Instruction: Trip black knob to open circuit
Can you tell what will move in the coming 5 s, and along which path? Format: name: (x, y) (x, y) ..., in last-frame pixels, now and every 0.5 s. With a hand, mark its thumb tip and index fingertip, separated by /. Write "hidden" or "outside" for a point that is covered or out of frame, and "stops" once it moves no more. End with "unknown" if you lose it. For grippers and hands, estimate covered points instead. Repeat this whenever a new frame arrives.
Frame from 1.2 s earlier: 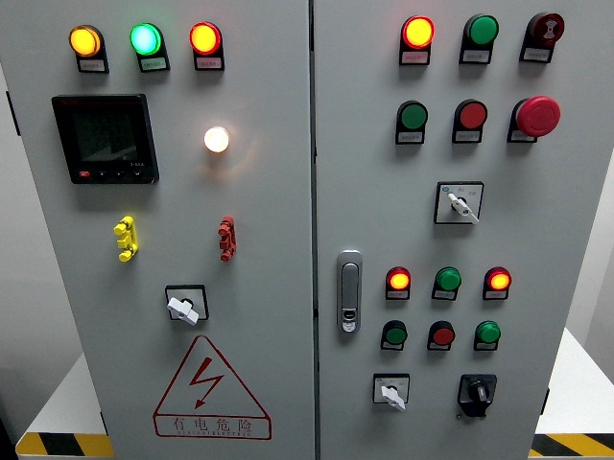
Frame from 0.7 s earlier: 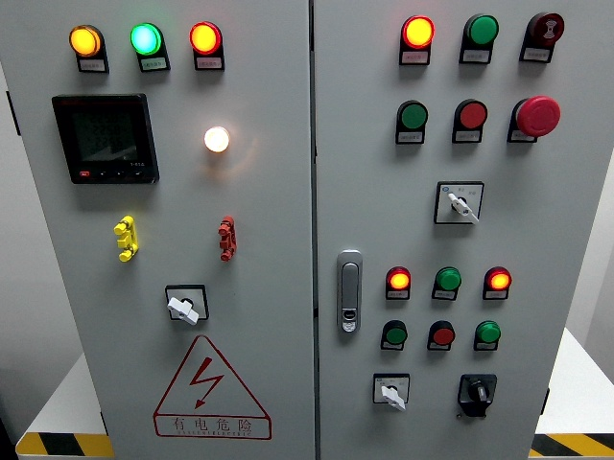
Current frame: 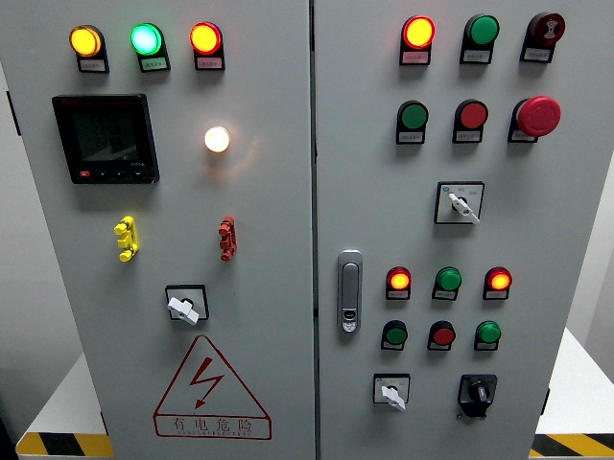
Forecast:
right robot hand: outside outside outside outside outside outside (525, 458)/(530, 428) (511, 458)/(520, 415) (499, 457)/(513, 410) (491, 456)/(504, 408) (482, 455)/(489, 407)

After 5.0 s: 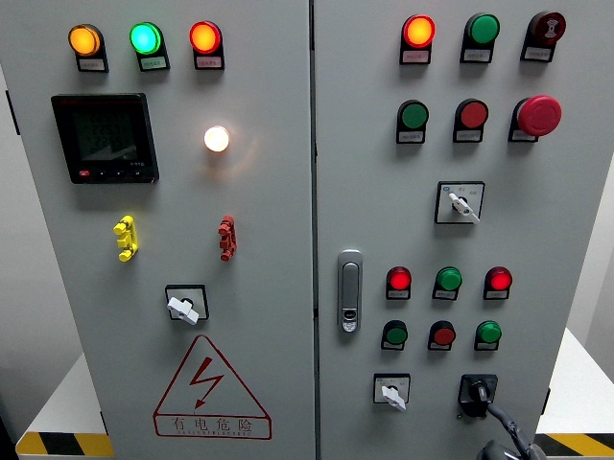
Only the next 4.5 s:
right robot hand: (482, 455)/(489, 407) (478, 454)/(488, 408) (474, 454)/(486, 408) (470, 455)/(483, 409) (465, 455)/(478, 410) (461, 455)/(474, 411) (467, 455)/(479, 411) (480, 454)/(486, 412) (484, 458)/(496, 423) (480, 458)/(506, 432)

